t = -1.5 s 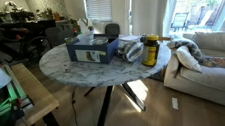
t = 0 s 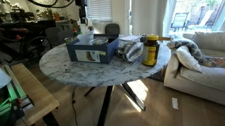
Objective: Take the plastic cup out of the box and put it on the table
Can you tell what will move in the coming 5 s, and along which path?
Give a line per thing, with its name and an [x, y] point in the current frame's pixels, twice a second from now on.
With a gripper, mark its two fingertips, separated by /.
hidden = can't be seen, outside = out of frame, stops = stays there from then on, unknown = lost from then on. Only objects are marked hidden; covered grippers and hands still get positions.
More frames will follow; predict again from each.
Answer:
clear plastic cup: [86, 42] [86, 42] [86, 42] [86, 42] [86, 42] [86, 39] [80, 20] [65, 10] [52, 13] [53, 17] [56, 31]
gripper: [84, 23]/[82, 24] [85, 26]/[84, 27] [85, 24]/[83, 26] [87, 31]/[85, 32] [89, 37]/[88, 36] [87, 35]/[87, 35] [81, 17]/[81, 17] [63, 3]/[63, 3] [48, 9]/[47, 9] [48, 11]/[48, 12] [52, 25]/[51, 26]

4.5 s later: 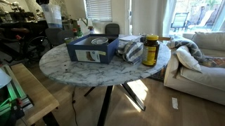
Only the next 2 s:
clear plastic cup: [52, 16] [55, 30] [61, 36] [64, 39] [64, 40]
gripper: [48, 11]/[48, 11] [51, 25]/[51, 25] [58, 32]/[58, 32] [62, 33]/[61, 33] [60, 23]/[55, 25]

